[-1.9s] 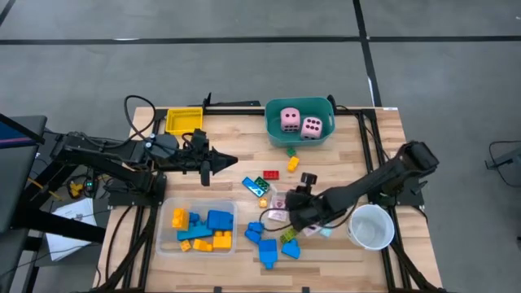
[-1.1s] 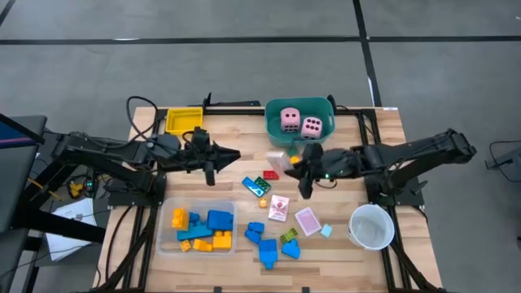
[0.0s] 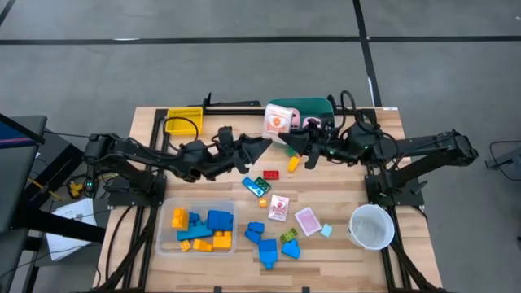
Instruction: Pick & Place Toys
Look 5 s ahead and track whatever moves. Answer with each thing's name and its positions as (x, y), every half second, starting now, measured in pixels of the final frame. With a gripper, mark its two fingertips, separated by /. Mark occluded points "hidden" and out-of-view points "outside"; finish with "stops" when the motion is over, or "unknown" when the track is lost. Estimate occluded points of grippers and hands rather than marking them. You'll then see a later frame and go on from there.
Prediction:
pink and white card box: (278, 123) (277, 124) (262, 117) (248, 111) (232, 108) (212, 118) (196, 123) (193, 114) (185, 117) (181, 116) (180, 115)
robot's left gripper: (272, 136)/(272, 140) (270, 133)/(270, 135) (270, 134)/(270, 136) (260, 125)/(260, 126) (221, 117)/(224, 117) (193, 131)/(195, 129) (195, 133)/(196, 132) (192, 123)/(193, 121) (186, 126)/(186, 124) (183, 126)/(182, 123) (187, 121)/(186, 118)
robot's right gripper: (279, 134)/(279, 132) (278, 134)/(279, 132) (278, 135)/(279, 132) (276, 143)/(278, 134) (276, 145)/(278, 136) (276, 146)/(278, 136) (276, 147)/(277, 137) (275, 142)/(278, 133) (275, 139)/(278, 130) (276, 132)/(279, 123) (276, 128)/(280, 121)

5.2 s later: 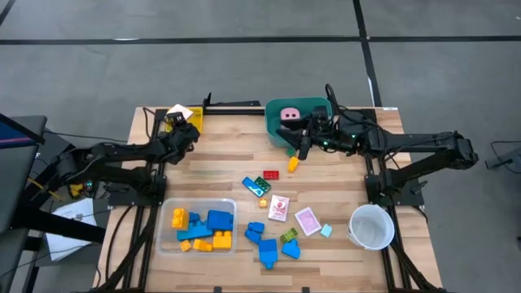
pink and white card box: (180, 115) (181, 118) (180, 119) (184, 120) (189, 120) stops
robot's left gripper: (185, 120)/(184, 118) (184, 124)/(184, 122) (184, 125)/(183, 122) (185, 126)/(184, 120) (190, 120)/(187, 112) (187, 108)/(186, 101) (192, 104)/(195, 103) (195, 111)/(195, 118) (195, 119)/(193, 130) (204, 122)/(204, 132) (203, 121)/(201, 131)
robot's right gripper: (276, 130)/(280, 122) (276, 130)/(280, 122) (276, 131)/(279, 123) (276, 131)/(279, 123) (276, 130)/(279, 122) (276, 129)/(279, 121) (276, 137)/(281, 130) (283, 166)/(288, 157) (294, 182)/(299, 173) (278, 186)/(278, 172) (272, 186)/(273, 173)

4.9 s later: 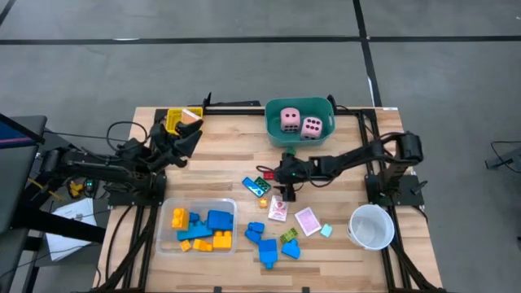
red toy brick: (271, 175) (271, 175) (271, 175) (269, 176) (269, 176) (269, 176) (269, 175) (269, 174) (269, 172) (268, 170) (276, 166)
robot's left gripper: (203, 121)/(202, 131) (203, 121)/(201, 131) (203, 121)/(202, 131) (203, 121)/(202, 131) (204, 122)/(202, 132) (204, 122)/(203, 132) (206, 124)/(204, 134) (207, 125)/(205, 134) (207, 125)/(205, 135) (209, 132)/(206, 143) (220, 140)/(220, 146)
robot's right gripper: (273, 187)/(273, 174) (272, 183)/(273, 170) (274, 186)/(275, 173) (274, 183)/(275, 178) (272, 186)/(276, 179) (268, 182)/(276, 173) (267, 179)/(275, 170) (269, 180)/(276, 169) (271, 181)/(276, 172) (270, 179)/(273, 173) (271, 159)/(273, 155)

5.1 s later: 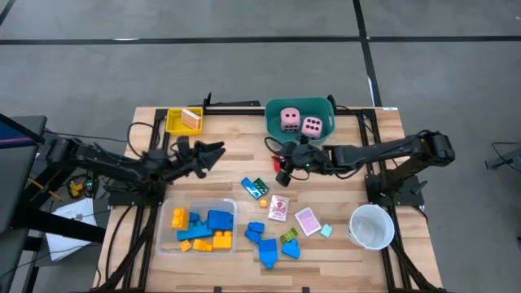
red toy brick: (278, 164) (280, 163) (282, 162) hidden hidden hidden hidden hidden (268, 174) (262, 160) (255, 148)
robot's left gripper: (224, 143)/(225, 149) (227, 143)/(227, 149) (226, 141)/(225, 147) (225, 141)/(225, 147) (225, 141)/(225, 147) (225, 141)/(225, 147) (226, 142)/(225, 148) (226, 142)/(225, 148) (228, 145)/(228, 152) (229, 147)/(228, 154) (230, 154)/(227, 160)
robot's right gripper: (272, 156)/(274, 153) (278, 157)/(280, 155) (272, 170)/(282, 166) (275, 167)/(285, 163) (279, 163)/(289, 160) (280, 163)/(286, 160) (280, 162)/(283, 161) (278, 178)/(280, 176) (271, 179)/(273, 176) (266, 165)/(267, 164) (263, 152)/(263, 151)

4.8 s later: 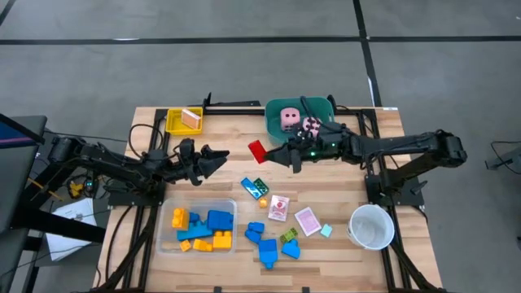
red toy brick: (258, 151) (250, 143) (243, 148) (239, 152) (239, 155) (239, 157) (239, 161) (241, 175) (240, 197) (221, 220) (205, 225)
robot's left gripper: (230, 152)/(227, 159) (237, 150)/(234, 158) (246, 152)/(244, 161) (244, 152)/(242, 163) (242, 152)/(237, 163) (241, 154)/(239, 159) (241, 155)/(239, 159) (244, 166)/(242, 170) (242, 189)/(239, 192) (229, 224)/(227, 228) (208, 224)/(209, 228)
robot's right gripper: (263, 156)/(263, 154) (256, 148)/(256, 147) (245, 154)/(245, 153) (246, 156)/(246, 154) (246, 159)/(246, 157) (245, 160)/(245, 159) (246, 161)/(245, 158) (246, 164)/(247, 160) (246, 159)/(247, 155) stops

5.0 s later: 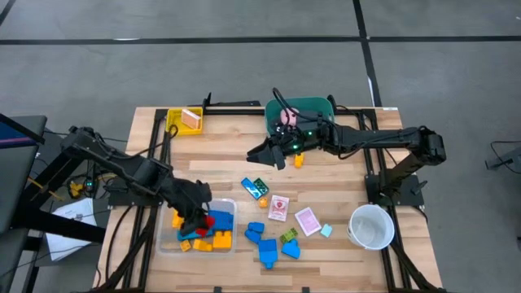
red toy brick: (205, 225) (200, 230) (200, 225) (201, 222) (202, 219) (203, 216) stops
robot's left gripper: (208, 224)/(209, 228) (205, 227)/(208, 230) (201, 222)/(205, 224) (201, 220)/(207, 223) (205, 221)/(212, 225) (224, 214)/(228, 219) (234, 185)/(234, 193) (234, 172)/(235, 182) stops
robot's right gripper: (247, 159)/(247, 154) (247, 159)/(247, 154) (247, 159)/(247, 154) (247, 157)/(247, 152) (247, 157)/(247, 152) (248, 158)/(249, 153) (267, 163)/(273, 157) (261, 183)/(267, 176) (262, 192)/(271, 181) stops

